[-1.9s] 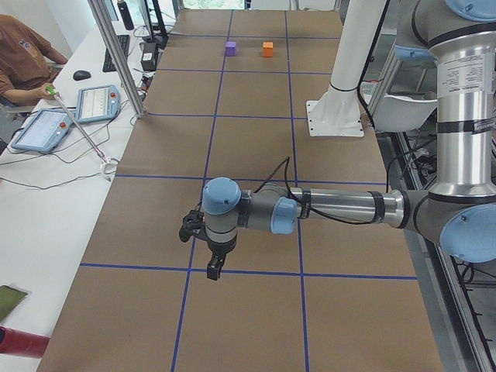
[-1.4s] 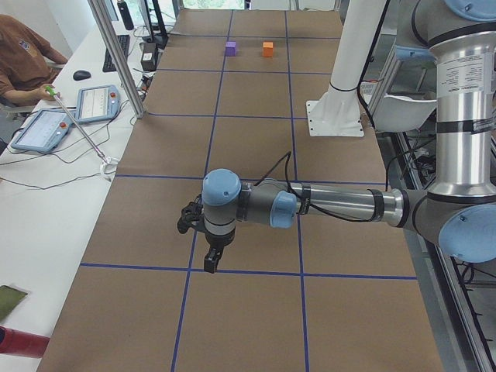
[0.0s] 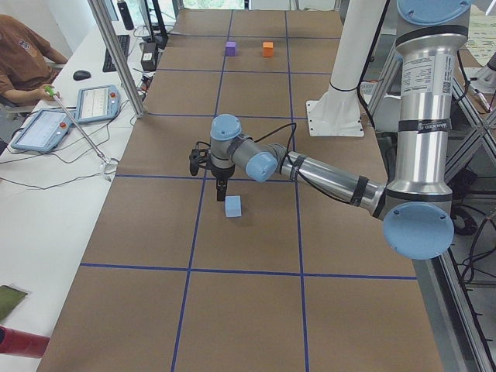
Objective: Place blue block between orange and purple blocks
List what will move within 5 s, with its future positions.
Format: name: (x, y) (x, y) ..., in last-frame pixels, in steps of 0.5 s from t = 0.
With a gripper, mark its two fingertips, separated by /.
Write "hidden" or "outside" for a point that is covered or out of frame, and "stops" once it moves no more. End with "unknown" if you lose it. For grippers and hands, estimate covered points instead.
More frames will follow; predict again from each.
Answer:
light blue block: (233, 206) (233, 206) (233, 206) (233, 197) (234, 164) (234, 131) (235, 107) (238, 109) (240, 110) stops
robot's left gripper: (221, 200)/(222, 179) (229, 205)/(228, 186) (231, 214)/(231, 196) (233, 216)/(232, 203) (238, 199)/(238, 188) (233, 147)/(233, 138) (234, 108)/(233, 100) (235, 111)/(234, 104) (240, 116)/(240, 110) (240, 112)/(240, 100) (228, 110)/(227, 95)
robot's right gripper: (246, 6)/(247, 1) (245, 6)/(246, 1) (245, 6)/(246, 1) (244, 6)/(245, 1) (242, 5)/outside (240, 5)/(240, 0) (239, 6)/(239, 1) (238, 6)/(238, 1) (232, 4)/outside (223, 10)/(225, 7) (223, 35)/(226, 29)

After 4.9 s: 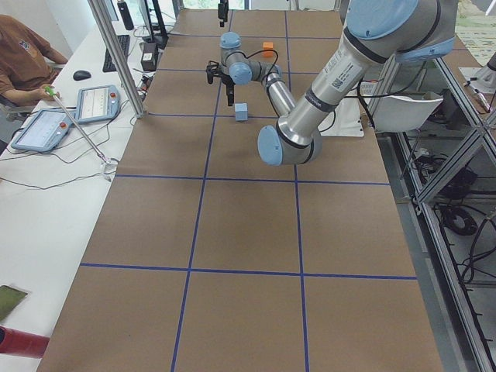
light blue block: (241, 112) hidden hidden hidden hidden hidden hidden (229, 48) (234, 46) (239, 43) (245, 40)
robot's left gripper: (230, 107)/(229, 93) (223, 137)/(224, 122) (214, 161)/(217, 145) (211, 165)/(214, 149) (211, 168)/(214, 152) (202, 182)/(208, 165) (195, 225)/(204, 204) (190, 263)/(202, 238) (191, 275)/(204, 250) (189, 275)/(202, 250) (187, 274)/(201, 249)
robot's right gripper: (221, 27)/(224, 22) (231, 64)/(234, 55) (236, 96)/(237, 86) (238, 112)/(238, 100) (238, 119)/(238, 108) (238, 115)/(238, 108) (231, 90)/(232, 84) (227, 54)/(227, 49) (233, 36)/(233, 31) (239, 38)/(240, 33) (242, 43)/(243, 38)

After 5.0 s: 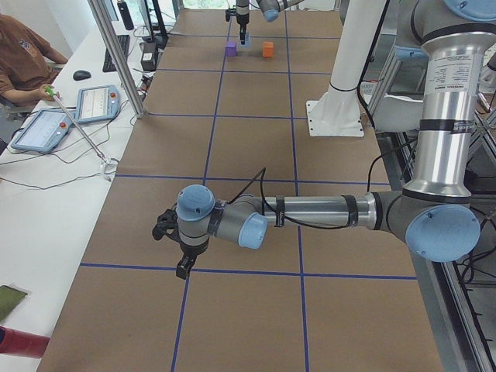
light blue block: (245, 40) (247, 46) (248, 49) stops
robot's left gripper: (187, 274)/(201, 249) (187, 275)/(201, 250) (187, 277)/(201, 252) (186, 276)/(200, 251) (185, 275)/(199, 250) (186, 275)/(200, 250) (188, 279)/(202, 254) (203, 290)/(216, 264) (212, 276)/(223, 250) (216, 276)/(226, 249) (216, 277)/(227, 250)
robot's right gripper: (242, 44)/(243, 38) (245, 49)/(245, 44) (246, 52)/(246, 46) (246, 52)/(246, 46) (245, 51)/(245, 43) (239, 29)/(239, 22) (241, 6)/(240, 1) (246, 7)/(245, 2) (247, 11)/(246, 5) (245, 8)/(244, 2) (247, 5)/outside

